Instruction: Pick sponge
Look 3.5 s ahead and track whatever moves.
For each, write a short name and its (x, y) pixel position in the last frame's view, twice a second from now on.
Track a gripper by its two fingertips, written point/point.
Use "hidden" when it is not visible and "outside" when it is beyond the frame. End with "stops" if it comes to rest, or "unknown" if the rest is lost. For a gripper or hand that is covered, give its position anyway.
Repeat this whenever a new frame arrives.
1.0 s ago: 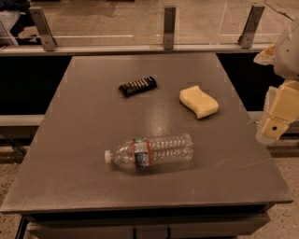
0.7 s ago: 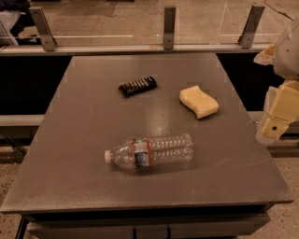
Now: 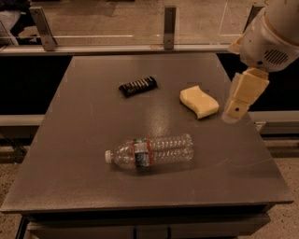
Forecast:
yellow sponge: (199, 102) (199, 102) (199, 102) (199, 102) (199, 102) (197, 95) (196, 89) (194, 85)
robot gripper: (229, 121)/(229, 105) (204, 115)/(207, 98) (194, 115)/(200, 96) (191, 118)/(199, 97) (187, 121)/(199, 98) (188, 111)/(197, 91) (188, 101)/(194, 84) (188, 94)/(192, 80)

